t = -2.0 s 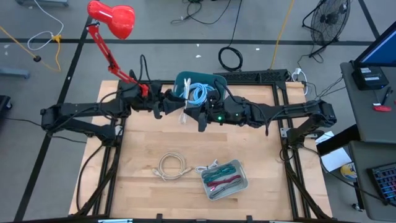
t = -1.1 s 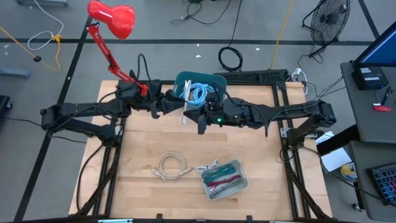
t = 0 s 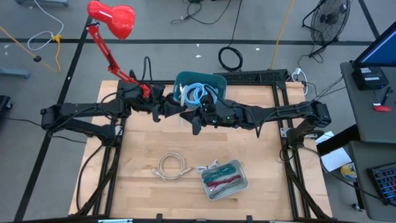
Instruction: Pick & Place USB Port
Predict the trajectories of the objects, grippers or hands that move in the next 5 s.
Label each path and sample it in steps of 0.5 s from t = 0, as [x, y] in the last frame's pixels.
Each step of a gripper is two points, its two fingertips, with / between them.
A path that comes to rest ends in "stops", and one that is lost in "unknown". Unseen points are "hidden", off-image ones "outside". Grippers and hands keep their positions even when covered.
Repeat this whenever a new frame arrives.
long white bundled cable: [182, 105] [180, 106] [178, 105] [187, 125] [207, 143] [221, 158] [222, 172] [222, 178] [223, 180] stops
robot's left gripper: [187, 108]/[186, 110] [186, 108]/[185, 108] [184, 104]/[183, 104] [187, 130]/[187, 130] [218, 147]/[218, 147] [227, 166]/[228, 166] [227, 175]/[227, 175] [227, 179]/[227, 180] [225, 183]/[225, 184] stops
robot's right gripper: [181, 114]/[181, 114] [182, 115]/[182, 115] [191, 111]/[192, 108] [232, 105]/[237, 100] [255, 111]/[260, 106] [273, 111]/[278, 105] [268, 121]/[273, 116] [262, 126]/[266, 120] stops

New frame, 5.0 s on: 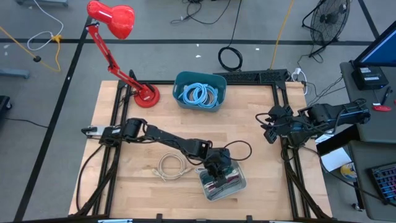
robot's left gripper: [224, 182]/[224, 183] [222, 184]/[222, 184] [221, 180]/[222, 182] [224, 171]/[226, 174] [234, 158]/[236, 162] [227, 150]/[229, 156] [201, 164]/[203, 169] [173, 168]/[175, 174] [174, 171]/[176, 176] [172, 170]/[175, 179] [167, 174]/[171, 185]
robot's right gripper: [261, 126]/[265, 120] [260, 126]/[264, 120] [260, 126]/[264, 120] [260, 126]/[264, 120] [260, 126]/[264, 120] [256, 122]/[260, 116] [247, 121]/[251, 115] stops

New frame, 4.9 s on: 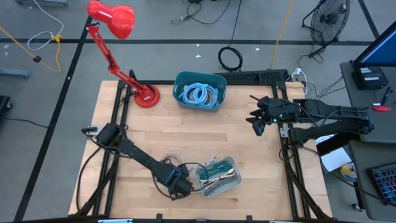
beige coiled cable: [172, 167] [171, 168] [169, 149] [182, 119] [195, 89] [201, 91] [205, 90] stops
robot's left gripper: [168, 174]/[172, 185] [169, 176]/[171, 181] [169, 155]/[171, 156] [186, 110]/[187, 111] [204, 93]/[204, 94] [206, 99]/[206, 100] [212, 97]/[213, 98] [213, 102]/[213, 103] [211, 99]/[211, 101] stops
robot's right gripper: [246, 119]/[250, 114] [246, 119]/[250, 114] [247, 120]/[251, 114] [245, 118]/[248, 113] [242, 113]/[246, 109] [242, 111]/[246, 107] [240, 110]/[244, 107] [236, 114]/[239, 111] stops

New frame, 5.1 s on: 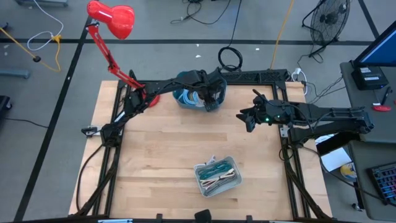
robot's left gripper: [209, 96]/[212, 103] [210, 85]/[214, 92] [213, 103]/[215, 109] [204, 118]/[204, 118] [203, 112]/[203, 112] [204, 109]/[204, 109] [209, 110]/[209, 110] [217, 130]/[217, 130] [220, 150]/[220, 150] [224, 152]/[224, 152] [228, 152]/[228, 152]
robot's right gripper: [236, 115]/[240, 111] [236, 115]/[240, 111] [236, 115]/[240, 111] [236, 115]/[240, 111] [236, 115]/[240, 111] [236, 115]/[240, 111] [236, 115]/[240, 111] [236, 115]/[240, 111] [240, 115]/[244, 111] [254, 113]/[256, 110] [254, 119]/[256, 115]

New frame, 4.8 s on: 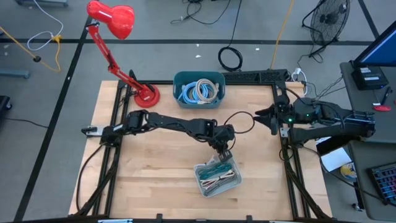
long white bundled cable: [218, 179] [217, 181] [216, 183] [215, 187] [214, 190] stops
light grey bin: [218, 177] [218, 179] [217, 182] [216, 185] [215, 188] stops
robot's left gripper: [227, 149]/[227, 149] [229, 154]/[229, 154] [230, 164]/[230, 164] [230, 168]/[230, 168] [230, 172]/[230, 172] [229, 168]/[229, 168] [206, 154]/[207, 159] [210, 155]/[211, 162] [209, 157]/[210, 164] [203, 161]/[205, 167] [204, 161]/[205, 163]

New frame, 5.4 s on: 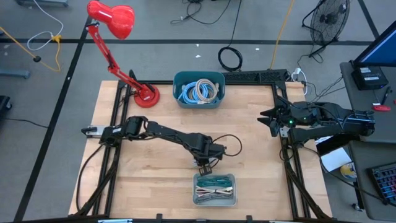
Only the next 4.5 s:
small white USB cable: [205, 161] [209, 170] [212, 177] [214, 181] stops
robot's left gripper: [202, 159]/[203, 161] [211, 161]/[212, 163] [211, 184]/[211, 186] [218, 186]/[218, 188] [215, 184]/[215, 186] [212, 182]/[212, 184] [212, 181]/[212, 185] [213, 180]/[213, 184] [214, 180]/[213, 184] [215, 176]/[215, 185]

